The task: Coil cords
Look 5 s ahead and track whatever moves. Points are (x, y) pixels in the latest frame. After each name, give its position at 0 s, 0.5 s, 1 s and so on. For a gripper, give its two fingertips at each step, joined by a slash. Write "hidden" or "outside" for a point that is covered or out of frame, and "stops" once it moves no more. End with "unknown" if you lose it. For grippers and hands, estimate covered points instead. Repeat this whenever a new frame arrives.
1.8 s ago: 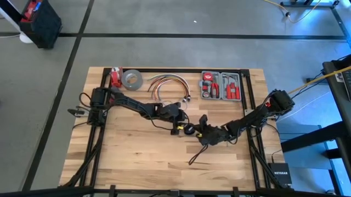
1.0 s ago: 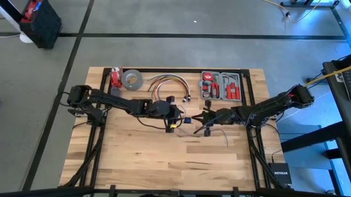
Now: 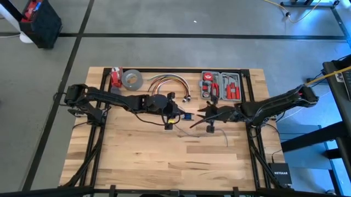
blue wire spool: (188, 117) (189, 108) (191, 100) (191, 99) (191, 101) (191, 102) (190, 101) (187, 96) (187, 99) (187, 105) (188, 108)
robot's left gripper: (185, 114)/(185, 114) (187, 97)/(187, 97) (186, 97)/(186, 97) (186, 99)/(186, 99) (186, 100)/(186, 101) (186, 101)/(186, 101) (185, 100)/(185, 100) (183, 95)/(183, 95) (182, 97)/(182, 97) (182, 102)/(182, 102) (185, 107)/(185, 107)
robot's right gripper: (197, 115)/(198, 111) (191, 113)/(192, 107) (176, 111)/(179, 105) (177, 110)/(179, 107) (179, 111)/(182, 105) (178, 110)/(179, 107) (178, 113)/(178, 112) (177, 116)/(177, 116) (191, 107)/(191, 107) (206, 101)/(206, 101) (201, 106)/(201, 106)

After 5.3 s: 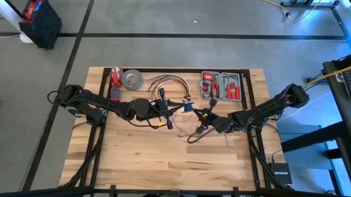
blue wire spool: (188, 108) (188, 107) (187, 107) (188, 105) (188, 102) (188, 94) (188, 96) (188, 98) stops
robot's left gripper: (185, 106)/(185, 106) (184, 104)/(184, 104) (184, 104)/(184, 104) (184, 104)/(184, 104) (184, 99)/(184, 99) (183, 90)/(183, 90) (184, 92)/(184, 92) (185, 97)/(185, 97) stops
robot's right gripper: (192, 109)/(192, 109) (194, 114)/(196, 108) (192, 114)/(195, 109) (184, 114)/(186, 110) (185, 111)/(185, 111) (180, 107)/(180, 106) (190, 115)/(192, 110) (187, 109)/(189, 104) (185, 112)/(185, 110) stops

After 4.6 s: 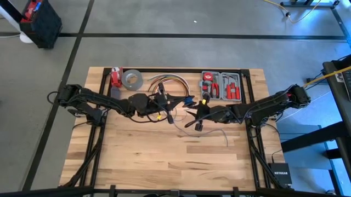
blue wire spool: (189, 102) (188, 101) (187, 98) (186, 92) (186, 97) (186, 100) stops
robot's left gripper: (185, 98)/(185, 98) (185, 98)/(185, 98) (185, 93)/(185, 93) (183, 87)/(183, 87) (184, 95)/(184, 95) stops
robot's right gripper: (187, 111)/(188, 108) (187, 110)/(187, 110) (183, 103)/(183, 103) (179, 103)/(179, 103) (178, 105)/(179, 103) (188, 118)/(189, 113) (184, 116)/(185, 112) (178, 112)/(180, 107) (180, 109)/(180, 109) (181, 112)/(181, 112) (196, 99)/(196, 98)

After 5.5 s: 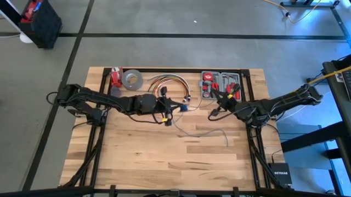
blue wire spool: (184, 108) (186, 109) (187, 106) (188, 102) (186, 113) (185, 122) (185, 123) (185, 123) (185, 123) (188, 118) (198, 104)
thin blue wire: (191, 122) (190, 123) (189, 123) (187, 124) (186, 126) (186, 127) (186, 127) (186, 127) (186, 127) (187, 127) (188, 124)
robot's left gripper: (183, 105)/(183, 105) (185, 106)/(185, 106) (186, 99)/(186, 99) (186, 98)/(186, 98) (186, 106)/(186, 106) (186, 119)/(186, 119) (186, 119)/(186, 119) (186, 119)/(186, 119) (186, 120)/(186, 120) (186, 118)/(186, 119) (186, 109)/(186, 115)
robot's right gripper: (212, 89)/(212, 89) (210, 97)/(210, 97) (193, 107)/(193, 107) (184, 114)/(184, 114) (194, 122)/(195, 117) (195, 120)/(195, 115) (191, 120)/(191, 116) (191, 122)/(191, 118) (190, 120)/(190, 116) (191, 117)/(191, 116) (207, 99)/(207, 99)

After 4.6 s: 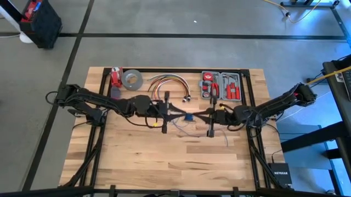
blue wire spool: (189, 117) (200, 101) (199, 103) (199, 106) (196, 106) (191, 99) (190, 99) (191, 96) (194, 90) (195, 95) (195, 105)
thin blue wire: (187, 126) (189, 124) (189, 124) (188, 123) (186, 123) (186, 123) (188, 124) (187, 123) (186, 122) (185, 121) (182, 119)
robot's left gripper: (186, 113)/(185, 115) (189, 110)/(189, 115) (194, 111)/(194, 116) (188, 107)/(188, 108) (174, 96)/(174, 96) (190, 108)/(190, 108) (199, 111)/(199, 111) (197, 109)/(197, 109) (197, 109)/(197, 109) (189, 101)/(189, 101) (172, 96)/(172, 97)
robot's right gripper: (193, 114)/(193, 113) (206, 100)/(206, 100) (205, 100)/(205, 100) (204, 104)/(204, 104) (200, 104)/(200, 104) (196, 97)/(196, 97) (195, 97)/(195, 97) (197, 95)/(197, 95) (200, 87)/(200, 87) (201, 95)/(201, 95) (198, 102)/(198, 102)

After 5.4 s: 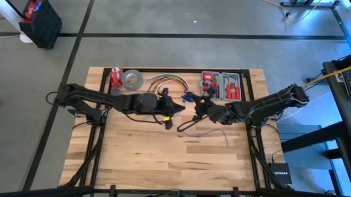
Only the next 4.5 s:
blue wire spool: (189, 97) (183, 98) (190, 100) (197, 101) (197, 103) (184, 96) (183, 94) (185, 92) (188, 91) (190, 105)
thin blue wire: (180, 123) (178, 127) (177, 125) (177, 122) (175, 115) (178, 118) (181, 119) stops
robot's left gripper: (185, 108)/(185, 108) (193, 108)/(193, 108) (192, 104)/(192, 104) (189, 104)/(189, 104) (172, 91)/(172, 91) (182, 104)/(182, 104) (190, 107)/(190, 107) (192, 111)/(192, 111) (192, 111)/(192, 111) (183, 97)/(183, 97)
robot's right gripper: (191, 95)/(191, 95) (186, 96)/(186, 96) (195, 90)/(195, 90) (206, 90)/(206, 90) (201, 100)/(201, 100) (187, 92)/(187, 92) (187, 90)/(187, 90) (191, 92)/(191, 92) (195, 88)/(195, 88) (196, 104)/(196, 104)

